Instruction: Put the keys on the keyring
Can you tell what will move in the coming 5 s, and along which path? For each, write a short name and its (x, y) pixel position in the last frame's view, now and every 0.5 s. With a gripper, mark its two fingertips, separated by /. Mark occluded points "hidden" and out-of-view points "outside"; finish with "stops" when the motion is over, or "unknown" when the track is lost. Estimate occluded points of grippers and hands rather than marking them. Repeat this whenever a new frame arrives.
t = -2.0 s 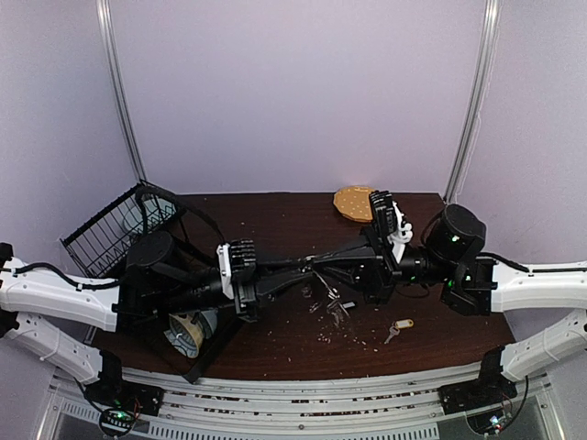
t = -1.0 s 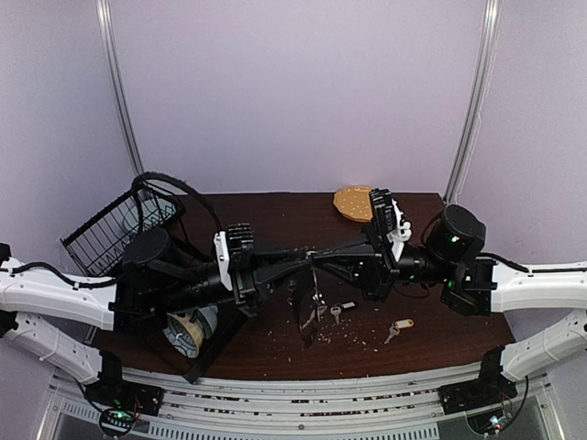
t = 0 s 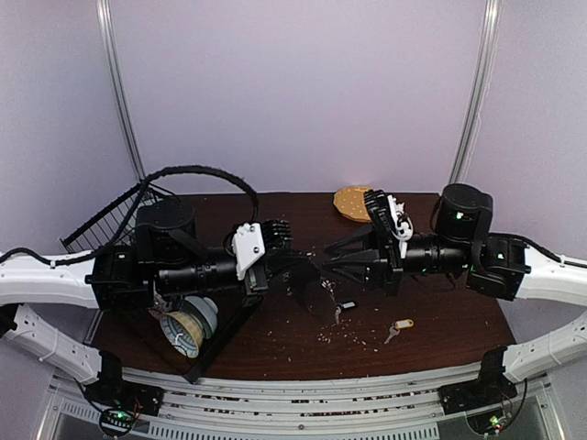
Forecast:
metal keyring plate with rings: (311, 288) (306, 299) (305, 306) (303, 307) (304, 305) stops
robot's left gripper: (305, 257)/(305, 257) (301, 273)/(301, 273) (300, 276)/(300, 276) (301, 276)/(301, 276) (301, 275)/(301, 275) (302, 275)/(302, 275) (302, 273)/(302, 273) (294, 266)/(298, 286) (296, 259)/(300, 274) (303, 269)/(304, 271) (304, 266)/(304, 266)
robot's right gripper: (323, 263)/(323, 251) (315, 271)/(315, 267) (308, 276)/(308, 273) (308, 276)/(309, 268) (310, 274)/(311, 266) (310, 276)/(310, 272) (309, 274)/(309, 274) (311, 271)/(311, 271) (311, 265)/(311, 265) stops

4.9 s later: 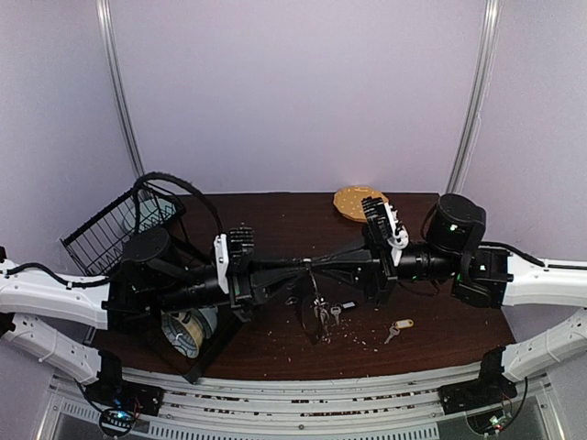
metal keyring plate with rings: (309, 302) (297, 308) (284, 336) (272, 359) (259, 344) (265, 333) (267, 329) (270, 326) (270, 326) (269, 320) (291, 310)
silver key with black tag: (342, 310) (342, 310) (342, 310) (342, 310) (342, 310) (342, 310) (341, 310) (340, 311) (338, 313) (335, 303) (332, 296)
robot's left gripper: (303, 263)/(305, 268) (296, 274)/(296, 274) (274, 296)/(274, 296) (263, 322)/(263, 322) (263, 315)/(263, 315) (259, 303)/(259, 303) (262, 297)/(262, 297) (262, 296)/(262, 296) (263, 295)/(263, 295) (263, 294)/(263, 294) (287, 289)/(287, 289)
robot's right gripper: (312, 265)/(312, 265) (322, 274)/(320, 256) (351, 265)/(352, 245) (346, 266)/(350, 249) (335, 274)/(344, 268) (346, 297)/(355, 290) (337, 302)/(346, 293) (338, 305)/(343, 299) (339, 309)/(341, 306) (339, 307)/(339, 307) (337, 280)/(337, 280)

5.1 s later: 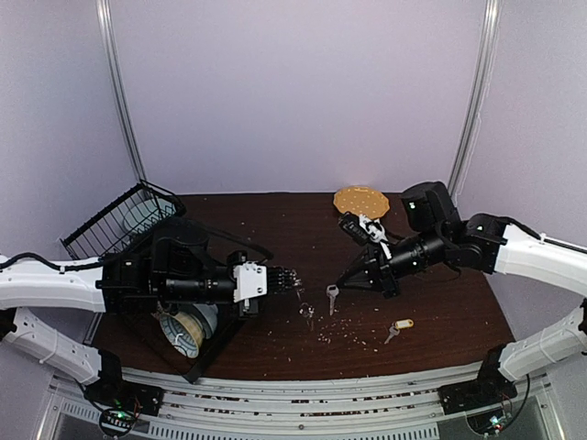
metal keyring plate with rings: (305, 307) (309, 310) (301, 319) (313, 305) (330, 309) (334, 305) (325, 305) (315, 304) (329, 307) (325, 313) (323, 293)
silver key with black tag: (332, 297) (331, 300) (332, 304) (335, 306) (338, 290) (334, 288) (334, 287) (334, 287) (332, 285) stops
robot's left gripper: (291, 286)/(291, 286) (299, 283)/(299, 283) (303, 289)/(303, 289) (315, 282)/(315, 282) (318, 283)/(318, 283) (319, 276)/(319, 276) (319, 275)/(319, 275) (320, 276)/(320, 276) (320, 276)/(320, 276) (320, 281)/(320, 281) (318, 266)/(318, 266)
robot's right gripper: (338, 282)/(338, 282) (327, 285)/(327, 285) (332, 290)/(332, 290) (335, 291)/(335, 291) (340, 277)/(340, 277) (336, 277)/(336, 277) (336, 273)/(336, 273) stops

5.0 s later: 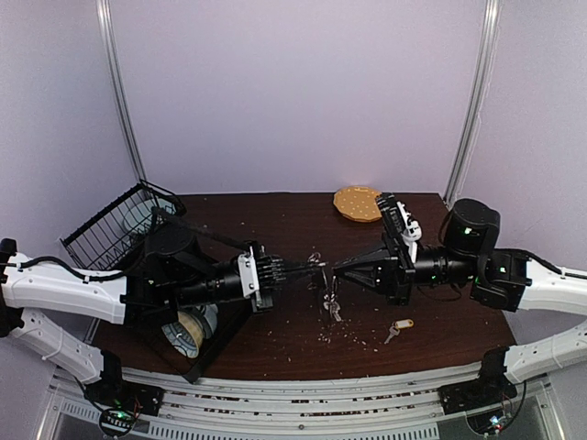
metal keyring plate with rings: (323, 292) (320, 300) (317, 300) (326, 293) (323, 295) (317, 296) (316, 295) (319, 297) (315, 299) (333, 303) (333, 305)
silver key with black tag: (334, 281) (332, 274) (333, 270) (333, 272) (333, 272) (332, 271) (330, 269) (331, 268) (333, 268) (347, 282) (352, 282)
robot's left gripper: (318, 267)/(318, 267) (318, 264)/(318, 264) (318, 264)/(318, 264) (318, 264)/(318, 264) (316, 261)/(316, 261) (316, 261)/(316, 261) (316, 262)/(316, 262) (317, 264)/(317, 264) (314, 265)/(314, 265) (325, 273)/(325, 273) (331, 270)/(331, 270)
robot's right gripper: (335, 269)/(335, 269) (334, 261)/(334, 261) (334, 254)/(334, 254) (333, 259)/(333, 259) (333, 260)/(333, 260) (333, 258)/(333, 258) (331, 257)/(331, 257) (331, 255)/(331, 255) (334, 250)/(334, 250) (350, 266)/(350, 266) (354, 269)/(354, 269)

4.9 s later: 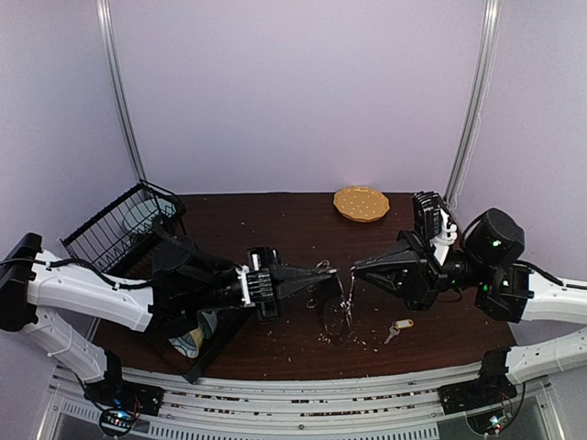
metal keyring plate with rings: (332, 304) (338, 305) (340, 305) (339, 302) (340, 302) (341, 302) (341, 299) (344, 305) (347, 307) stops
silver key with black tag: (352, 283) (351, 280) (350, 277) (357, 277) (354, 277) (352, 275) (353, 274) (357, 277) (362, 283) stops
robot's left gripper: (329, 273)/(329, 273) (335, 270)/(335, 270) (337, 270)/(337, 270) (337, 267)/(337, 267) (338, 267)/(338, 267) (338, 267)/(338, 267) (341, 265)/(341, 265) (342, 278)/(342, 278) (347, 265)/(347, 265) (353, 275)/(353, 275) (353, 276)/(353, 276)
robot's right gripper: (355, 267)/(355, 267) (353, 267)/(353, 267) (353, 261)/(353, 261) (360, 261)/(360, 261) (355, 264)/(355, 264) (355, 259)/(355, 259) (355, 259)/(355, 259) (363, 253)/(363, 253) (364, 273)/(364, 273) (368, 270)/(368, 270) (369, 268)/(369, 268)

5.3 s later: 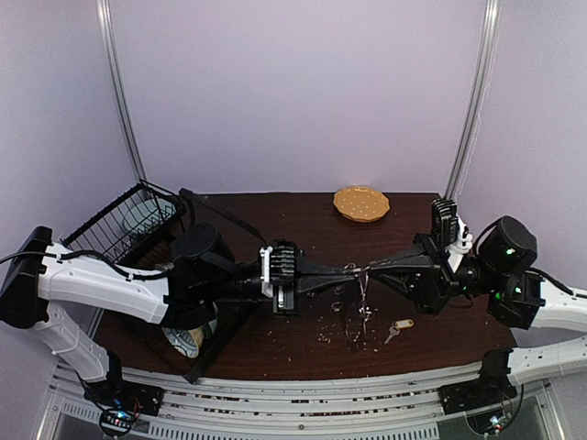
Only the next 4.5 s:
metal keyring plate with rings: (351, 308) (351, 309) (354, 309) (357, 308) (356, 306) (349, 298) (338, 281) (339, 272) (343, 270) (344, 261)
silver key with black tag: (366, 281) (367, 280) (367, 279) (368, 277) (368, 278) (361, 274) (348, 263) (345, 255) (344, 253) (345, 240)
robot's left gripper: (354, 277)/(354, 277) (354, 278)/(354, 278) (354, 278)/(354, 278) (357, 275)/(357, 275) (357, 283)/(357, 283) (349, 263)/(349, 263) (338, 257)/(338, 257) (333, 243)/(333, 243) (339, 238)/(339, 238) (338, 225)/(338, 225)
robot's right gripper: (370, 267)/(370, 267) (371, 263)/(371, 263) (368, 265)/(368, 265) (369, 263)/(369, 263) (365, 268)/(365, 268) (353, 255)/(353, 255) (341, 251)/(341, 251) (335, 240)/(335, 240) (332, 250)/(336, 242) (359, 260)/(358, 245)

